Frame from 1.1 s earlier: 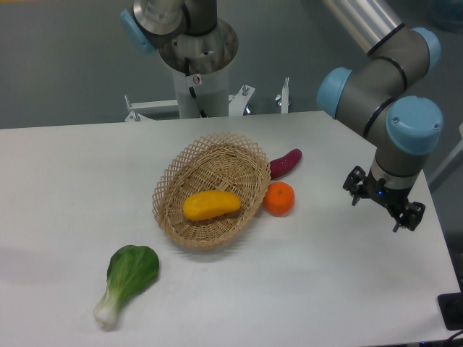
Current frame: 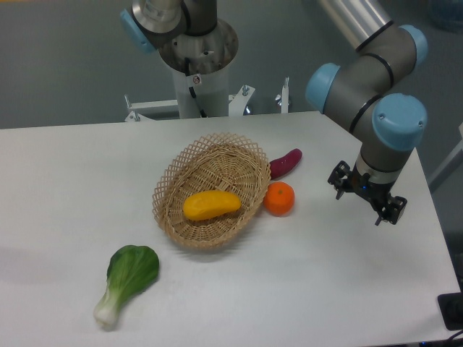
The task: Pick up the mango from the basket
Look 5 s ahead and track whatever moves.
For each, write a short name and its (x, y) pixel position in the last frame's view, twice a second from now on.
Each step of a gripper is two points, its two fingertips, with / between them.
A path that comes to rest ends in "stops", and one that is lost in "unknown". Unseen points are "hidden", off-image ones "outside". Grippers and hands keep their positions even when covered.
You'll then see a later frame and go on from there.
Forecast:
yellow mango: (211, 205) (211, 205) (211, 205) (211, 205) (211, 205) (212, 205) (221, 205) (229, 205) (260, 207) (302, 210) (339, 213)
gripper: (378, 222)/(341, 198) (334, 230)/(301, 204) (288, 226)/(258, 199) (246, 219)/(220, 191) (225, 217)/(200, 190) (219, 215)/(195, 189) (213, 215)/(198, 200) (222, 216)/(207, 202) (262, 216)/(245, 203) (317, 220)/(295, 209) (348, 219)/(326, 208)

